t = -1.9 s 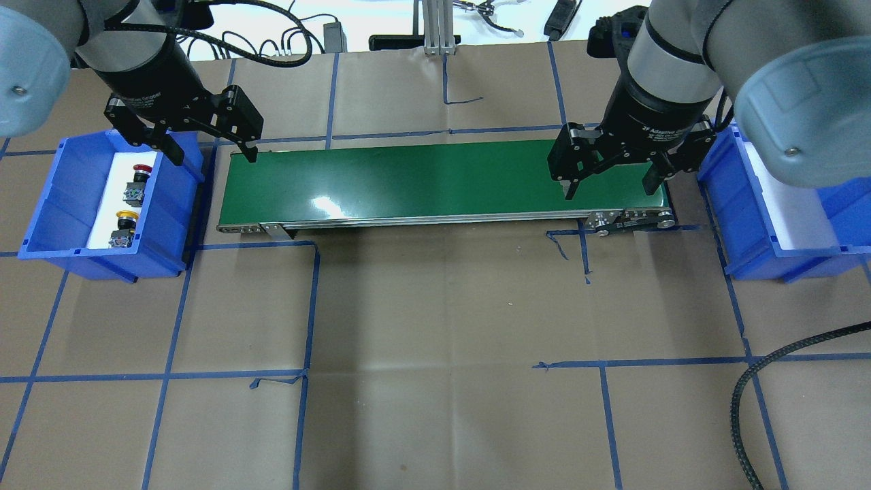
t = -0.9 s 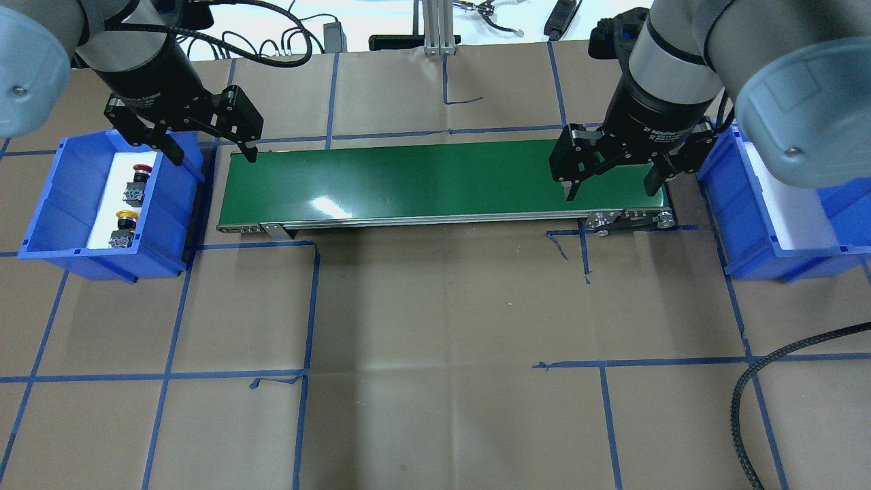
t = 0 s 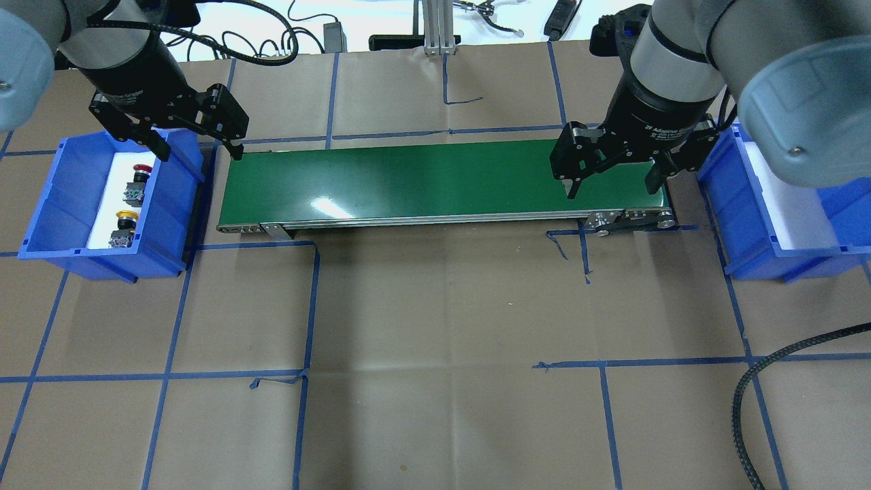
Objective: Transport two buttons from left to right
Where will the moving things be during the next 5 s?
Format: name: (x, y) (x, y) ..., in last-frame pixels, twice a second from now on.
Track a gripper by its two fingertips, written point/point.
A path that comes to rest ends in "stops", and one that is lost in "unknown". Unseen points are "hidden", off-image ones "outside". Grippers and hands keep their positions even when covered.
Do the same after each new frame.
yellow-capped push button: (124, 229) (124, 229) (124, 229) (124, 229) (124, 229) (124, 229) (124, 229) (124, 229) (118, 224) (117, 203) (121, 167)
robot's left gripper: (169, 156)/(235, 153) (86, 160)/(149, 155) (32, 172)/(90, 167) (40, 176)/(94, 171) (58, 190)/(107, 187) (84, 208)/(130, 205) (99, 231)/(144, 228) (98, 245)/(140, 241) (115, 241)/(135, 239) (89, 212)/(110, 210) (57, 175)/(81, 174)

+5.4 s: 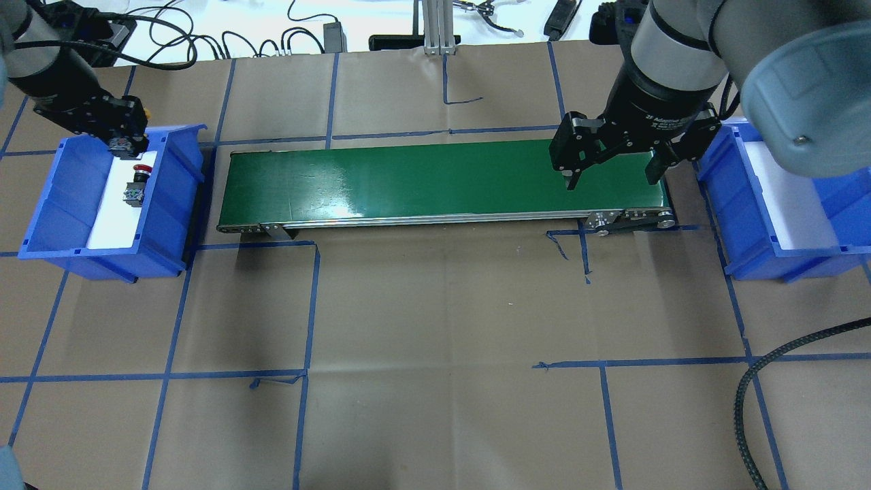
yellow-capped push button: (125, 136) (198, 153) (270, 171) (284, 181) (302, 181) (315, 181) (328, 180) (341, 179) (354, 178) (365, 178) (377, 177)
robot's left gripper: (118, 147)/(142, 147) (208, 156)/(232, 156) (266, 179)/(288, 178) (275, 186)/(297, 186) (248, 164)/(297, 162) (210, 129)/(268, 126) (184, 121)/(244, 118) (92, 130)/(149, 127) (57, 148)/(109, 147) (76, 160)/(123, 160) (105, 182)/(148, 182)

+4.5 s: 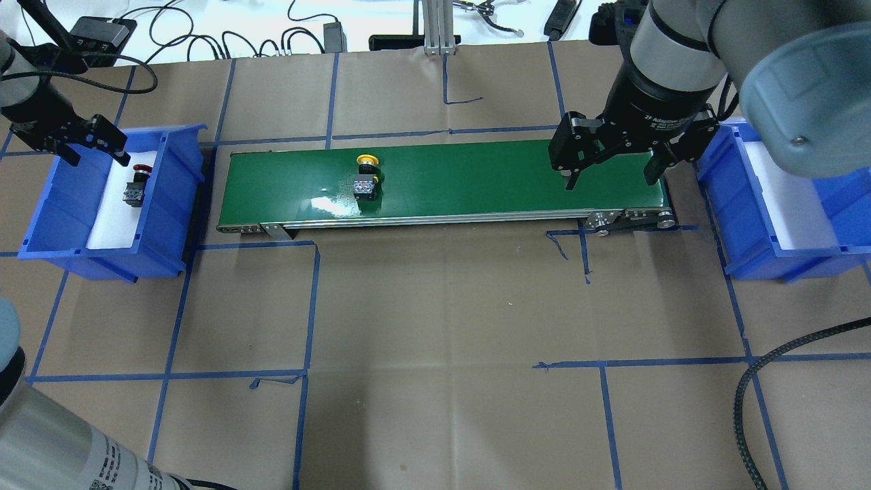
yellow-capped push button: (366, 178) (379, 177) (391, 176) (404, 176) (416, 175) (429, 174) (443, 174) (456, 174) (468, 173) (482, 172) (495, 172)
red-capped push button: (137, 185) (137, 185) (136, 184) (135, 183) (127, 178) (88, 157) (79, 141) (146, 141) (225, 143) (252, 153) (267, 166)
robot's left gripper: (78, 162)/(125, 162) (107, 183)/(150, 183) (118, 185)/(158, 184) (129, 186)/(153, 186) (124, 179)/(143, 179) (85, 159)/(106, 159) (64, 140)/(87, 138) (150, 127)/(173, 123) (222, 136)/(245, 132) (249, 165)/(269, 161) (249, 178)/(278, 172)
robot's right gripper: (570, 182)/(644, 179) (569, 183)/(642, 179) (567, 181)/(639, 177) (563, 165)/(634, 162) (562, 149)/(633, 145) (560, 151)/(630, 148) (560, 152)/(629, 149) (558, 154)/(626, 151) (543, 142)/(604, 139) (549, 141)/(606, 141) (550, 151)/(605, 151)

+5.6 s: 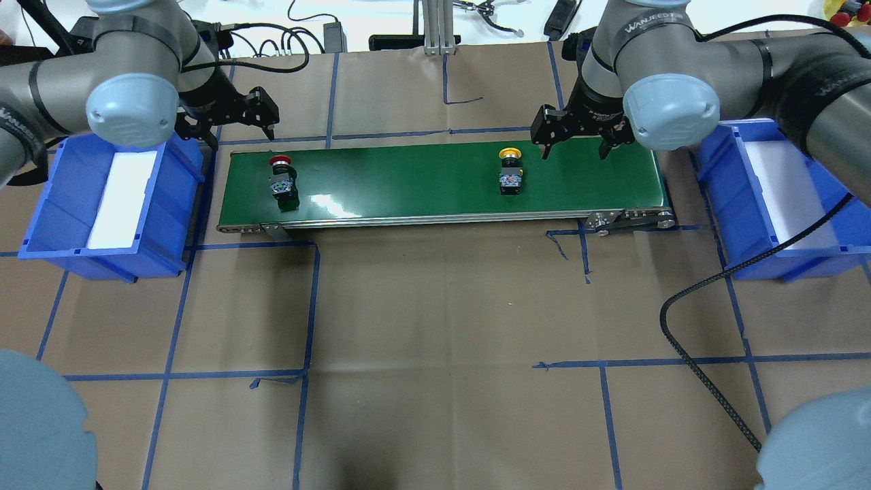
yellow-capped push button: (510, 171) (524, 170) (538, 170) (551, 170) (561, 170) (635, 149) (786, 121) (829, 158) (816, 197) (799, 215) (789, 224)
red-capped push button: (283, 180) (296, 179) (308, 178) (322, 178) (335, 177) (348, 177) (361, 176) (374, 176) (387, 175) (400, 174) (413, 173)
robot's left gripper: (219, 147)/(270, 137) (194, 133)/(253, 123) (184, 143)/(250, 134) (193, 152)/(260, 144) (196, 155)/(263, 148) (196, 165)/(263, 158) stops
robot's right gripper: (546, 153)/(599, 153) (541, 142)/(593, 146) (538, 152)/(587, 158) (536, 161)/(584, 166) (543, 171)/(579, 175) (605, 146)/(628, 149) (767, 117)/(794, 119) (829, 162)/(855, 163) (799, 203)/(823, 202) (783, 219)/(806, 219) (772, 228)/(801, 228)

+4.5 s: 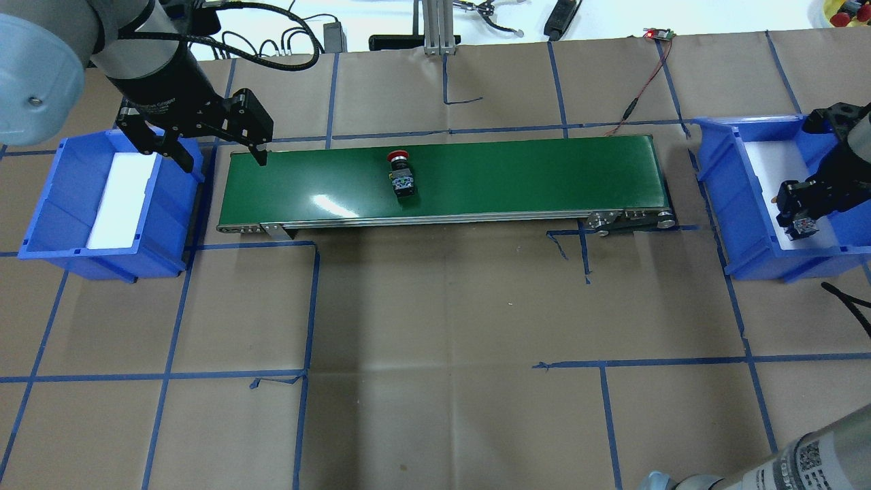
red-capped push button: (401, 174) (414, 173) (427, 173) (439, 171) (453, 171) (467, 170) (480, 170) (494, 169) (506, 169) (519, 168) (531, 167)
robot's right gripper: (783, 220)/(805, 220) (771, 229)/(802, 228) (782, 206)/(836, 205) (817, 135)/outside (761, 88)/(830, 92) (618, 90)/(687, 90) (587, 104)/(654, 103) (577, 128)/(639, 127) (569, 134)/(628, 133) (554, 132)/(608, 134) (545, 139)/(596, 140)

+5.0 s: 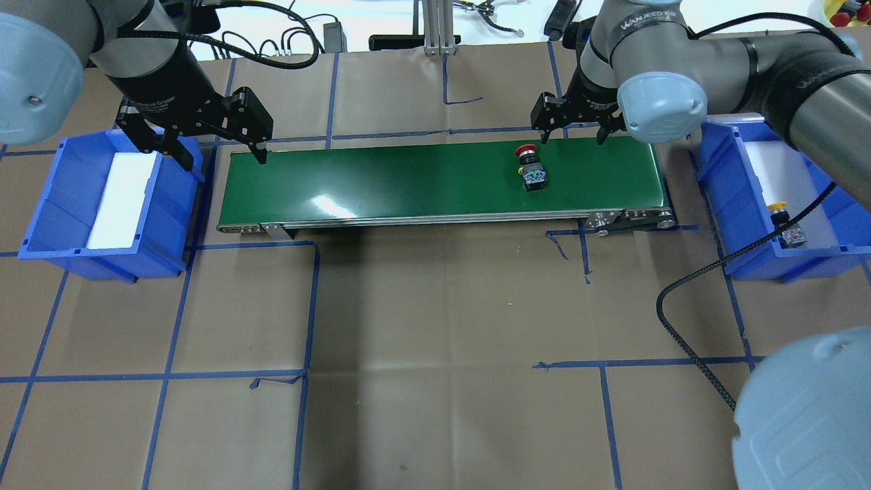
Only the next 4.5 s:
red-capped push button: (531, 167) (543, 167) (556, 167) (563, 167) (612, 145) (743, 132) (817, 141) (804, 158) (791, 163) (781, 169)
robot's right gripper: (545, 138)/(597, 140) (538, 147)/(588, 149) (535, 160)/(583, 163) (542, 172)/(580, 173) (591, 151)/(614, 153) (726, 121)/(751, 122) (808, 148)/(834, 144) (790, 166)/(812, 163) (776, 173)/(798, 171) (766, 177)/(787, 174)

